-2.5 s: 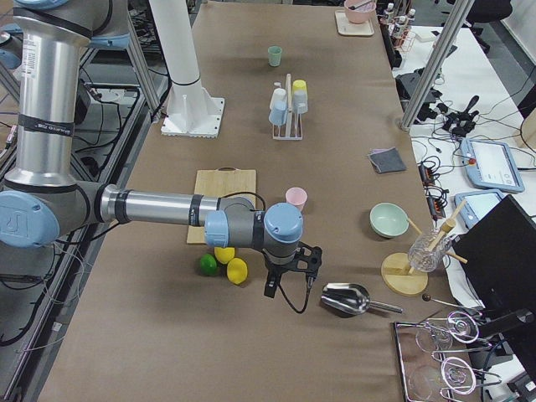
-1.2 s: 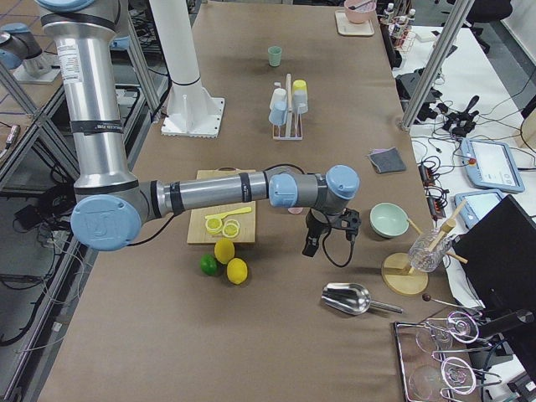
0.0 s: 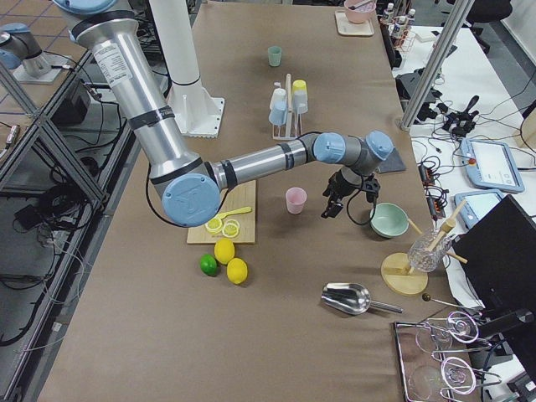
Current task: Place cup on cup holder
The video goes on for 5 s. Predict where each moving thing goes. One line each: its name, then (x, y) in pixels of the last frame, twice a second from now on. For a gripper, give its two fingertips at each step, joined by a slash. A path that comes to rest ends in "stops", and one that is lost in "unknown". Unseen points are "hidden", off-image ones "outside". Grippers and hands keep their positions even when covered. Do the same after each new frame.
pink cup: (296, 200) (296, 200) (296, 200) (296, 200) (296, 200) (295, 200) (294, 200) (293, 200) (295, 198) (302, 189) (314, 172)
robot's left gripper: outside outside outside/(314, 1) (305, 12)/(309, 22) (299, 24)/(301, 33) (295, 33)/(297, 42) (294, 43)/(295, 51) (289, 50)/(290, 58) (285, 52)/(285, 61) (280, 51)/(281, 61) (277, 52)/(277, 62)
robot's right gripper: (322, 195)/(322, 215) (314, 194)/(317, 214) (313, 193)/(315, 212) (309, 194)/(310, 213) (304, 193)/(304, 212) (299, 194)/(299, 212) (294, 196)/(295, 214) (291, 199)/(292, 214) (292, 198)/(292, 211) (304, 187)/(305, 202) (315, 158)/(316, 175)

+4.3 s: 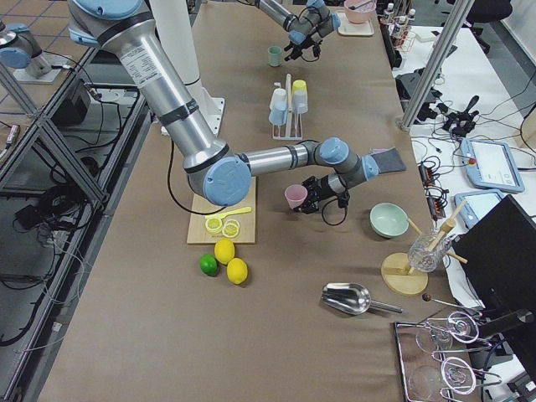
pink cup: (296, 197) (309, 180) (319, 162) (329, 143) (336, 125) (331, 112) (327, 99) (320, 94) (313, 89) (308, 88) (306, 89)
mint green cup: (275, 56) (275, 56) (274, 56) (274, 56) (276, 53) (296, 39) (316, 25) hidden hidden hidden hidden
robot's left gripper: (283, 52)/(283, 61) (278, 51)/(279, 61) (276, 54)/(276, 63) (271, 56)/(272, 64) (272, 56)/(272, 62) (288, 44)/(290, 50) (312, 30)/(314, 34) (340, 15)/(341, 17) outside outside outside
robot's right gripper: (298, 194)/(298, 208) (311, 174)/(312, 190) (319, 143)/(319, 160) (328, 128)/(327, 144) (340, 111)/(344, 125) (331, 103)/(344, 110) (318, 94)/(334, 94) (303, 87)/(320, 84) (298, 84)/(314, 81) (301, 84)/(317, 80) (296, 86)/(312, 83)

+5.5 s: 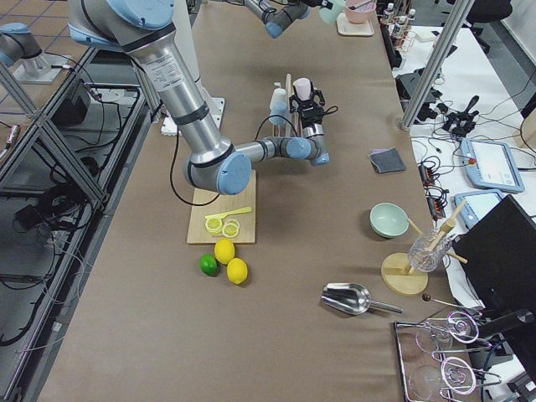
pink cup: (303, 90) (304, 101) (304, 109) stops
mint green cup: (332, 11) (313, 33) (298, 50) (288, 57) (285, 61) (284, 66) (283, 70) (282, 71) (279, 78) (277, 87) (276, 90)
robot's left gripper: (337, 19)/(327, 16) (320, 40)/(310, 39) (305, 54)/(295, 54) (296, 58)/(286, 58) (292, 64)/(282, 65) (292, 69)/(283, 70) (292, 71)/(282, 72) (290, 72)/(280, 74) (290, 67)/(277, 71) (295, 54)/(281, 58) (314, 25)/(301, 32)
robot's right gripper: (295, 86)/(310, 82) (294, 86)/(310, 83) (297, 89)/(318, 85) (302, 96)/(323, 94) (312, 98)/(332, 100) (330, 94)/(343, 104) (341, 105)/(343, 124) (334, 114)/(325, 136) (310, 131)/(298, 151) (289, 147)/(282, 168) (290, 175)/(295, 197)

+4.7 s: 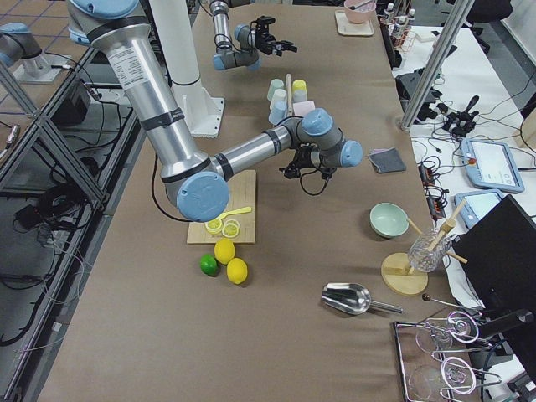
robot's left gripper: (300, 44)/(287, 49) (323, 14)/(311, 22) outside outside outside outside outside outside outside stops
robot's right gripper: (286, 156)/(281, 177) (296, 181)/(304, 202) (299, 190)/(313, 209) (297, 200)/(311, 219) (298, 215)/(306, 239) (298, 231)/(300, 257) (299, 239)/(295, 266) stops

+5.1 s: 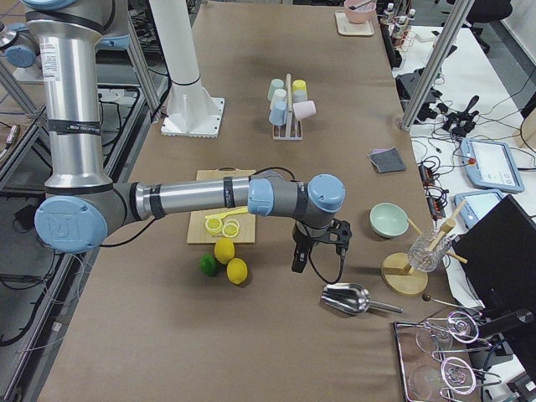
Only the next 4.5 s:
robot's left gripper: outside outside outside outside outside outside outside outside/(288, 2) stops

